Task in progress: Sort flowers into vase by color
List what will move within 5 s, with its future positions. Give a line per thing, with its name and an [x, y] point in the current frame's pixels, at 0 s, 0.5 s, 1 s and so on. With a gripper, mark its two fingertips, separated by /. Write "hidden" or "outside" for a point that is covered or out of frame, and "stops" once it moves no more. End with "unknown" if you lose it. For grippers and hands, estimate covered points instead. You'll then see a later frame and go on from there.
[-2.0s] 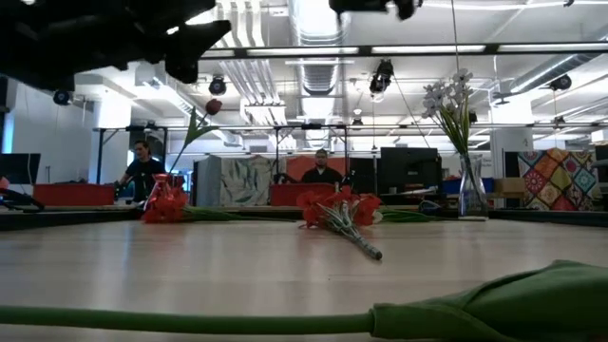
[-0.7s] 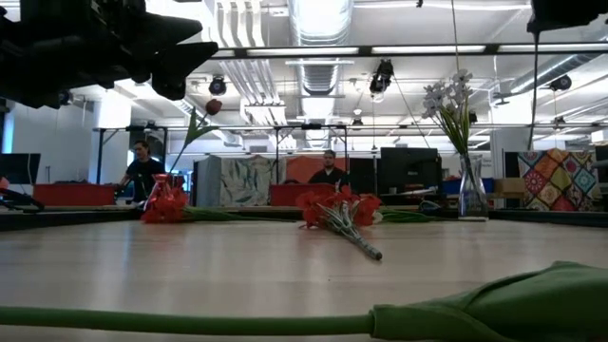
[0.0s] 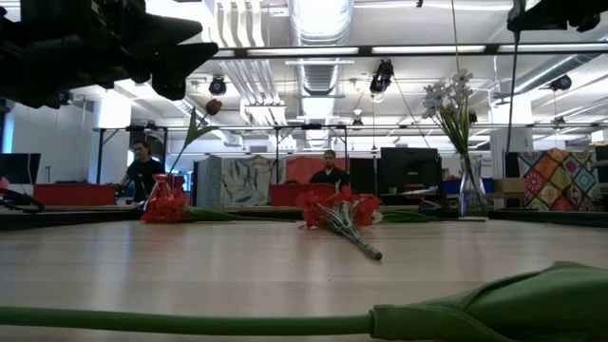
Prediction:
white tulip: [516, 57] [507, 55] [486, 55] [482, 61] [494, 68] [490, 68] [481, 76] [466, 95] [460, 113] [467, 122] [472, 123]
robot's right gripper: [501, 30]/[501, 30] [494, 24]/[494, 24] [474, 18]/[474, 18] [460, 47]/[460, 47] [487, 55]/[487, 55] [486, 41]/[486, 41] [464, 56]/[465, 56] [448, 77]/[451, 77] [446, 84]/[458, 80] [452, 78]/[467, 73] [451, 55]/[467, 50]

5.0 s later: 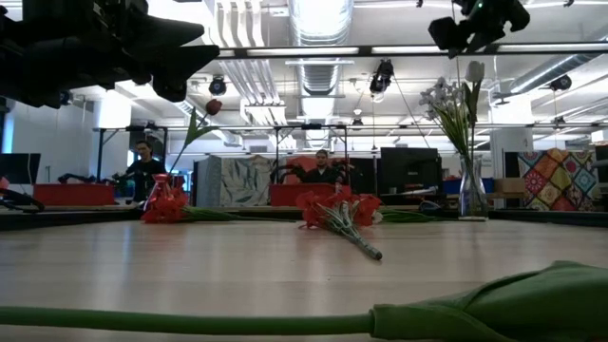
red flower bunch: [340, 218] [340, 218] [340, 218] [340, 218] [340, 218] [353, 218] [288, 85] [285, 41] [274, 16] [256, 22] [246, 31]
robot's left gripper: [216, 48]/[203, 31] [219, 65]/[207, 51] [214, 111]/[207, 105] [207, 116]/[203, 112] [208, 119]/[205, 115] [209, 116]/[207, 111] [215, 89]/[212, 83] [259, 51]/[252, 37] [265, 25]/[259, 10] [264, 21]/[259, 9] [259, 23]/[258, 22]
robot's right gripper: [451, 55]/[467, 50] [418, 38]/[426, 38] [389, 52]/[394, 56] [355, 138]/[368, 140] [331, 213]/[348, 212] [334, 224]/[340, 223] [296, 90]/[296, 90] outside outside outside outside

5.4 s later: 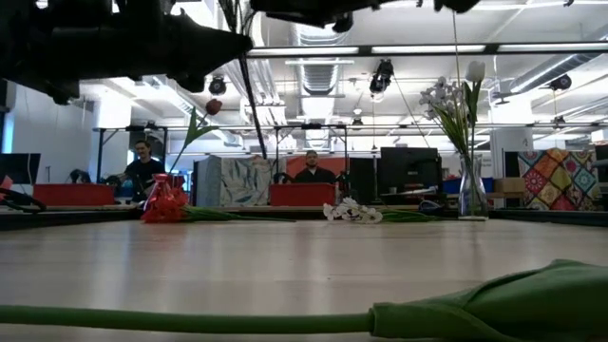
red flower bunch: [238, 38] [209, 41] [174, 48] [162, 66] [176, 81] [180, 91] [183, 97] [187, 109] [191, 123] stops
robot's left gripper: [249, 41]/[249, 41] [229, 60]/[229, 60] [182, 71]/[182, 71] [169, 104]/[169, 104] [174, 114]/[174, 114] [179, 130]/[179, 130] [177, 131]/[181, 131] [172, 134]/[183, 135] [165, 130]/[177, 132] [181, 116]/[191, 117] [217, 101]/[219, 100]
robot's right gripper: [257, 8]/[269, 15] [304, 5]/[310, 8] [345, 49]/[345, 49] [347, 54]/[347, 54] [347, 53]/[347, 53] [348, 58]/[348, 58] [348, 58]/[348, 58] [348, 57]/[348, 57] [348, 57]/[348, 57] [346, 58]/[346, 58] [368, 108]/[368, 107]

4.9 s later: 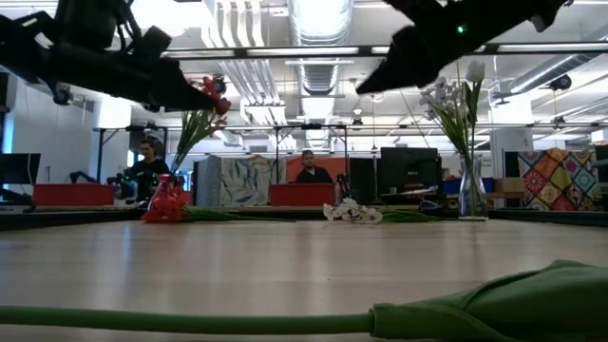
white flower bunch: [378, 213] [378, 213] [378, 213] [378, 213] [378, 213] [378, 213] [380, 213] [374, 179] [401, 73] [453, 50] [511, 48]
robot's left gripper: [212, 104]/[216, 104] [223, 116]/[222, 114] [232, 152]/[229, 150] [239, 158]/[236, 157] [241, 152]/[238, 149] [241, 123]/[235, 118] [251, 111]/[245, 106] [254, 110]/[248, 105] [254, 110]/[248, 105] [254, 109]/[249, 103] [254, 115]/[248, 109]
robot's right gripper: [359, 92]/[359, 92] [392, 138]/[395, 137] [391, 144]/[396, 143] [384, 161]/[388, 159] [384, 194]/[385, 188] [382, 209]/[382, 205] [389, 220]/[390, 218] [375, 171]/[375, 171] [391, 63]/[391, 64] [455, 32]/[455, 32] [508, 29]/[509, 29]

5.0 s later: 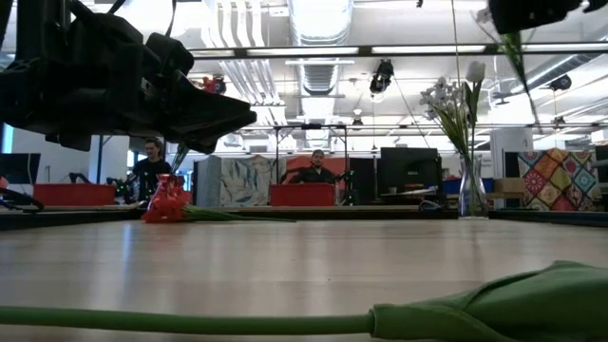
white flower bunch: [511, 48] [520, 31] [497, 16] [499, 14] [496, 17] [478, 30] [460, 49] [485, 48] [500, 54] [500, 68] [495, 75]
robot's right gripper: [508, 29]/[509, 29] [519, 36]/[519, 36] outside outside outside outside [442, 44]/[442, 44] [479, 46]/[479, 46] [499, 26]/[499, 26] [498, 52]/[498, 52] [490, 59]/[490, 59]

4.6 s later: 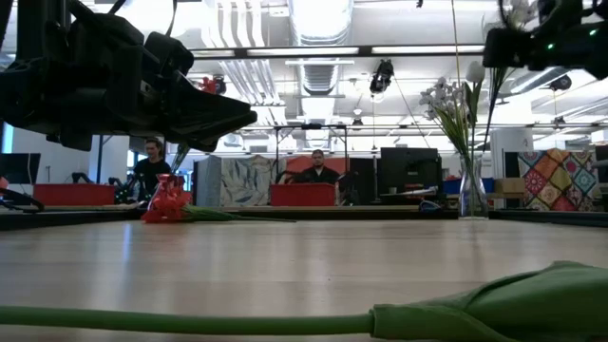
white flower bunch: [500, 71] [494, 76] [488, 81] [484, 92] [481, 117] [481, 125] stops
robot's left gripper: [254, 114]/[248, 109] [254, 114]/[249, 109] [254, 114]/[249, 109] [254, 114]/[249, 109] [254, 114]/[249, 109] [254, 114]/[249, 109] [254, 110]/[248, 105] [243, 103]/[238, 100] [205, 133]/[203, 133] [205, 157]/[204, 158] [226, 191]/[222, 195]
robot's right gripper: [495, 59]/[495, 59] [489, 60]/[489, 60] [481, 75]/[484, 75] [478, 84]/[491, 84] [467, 93]/[484, 91] [468, 84]/[486, 81] [463, 56]/[479, 55] [464, 31]/[471, 31] [450, 12]/[451, 13] [426, 21]/[429, 22] [426, 25]/[429, 25]

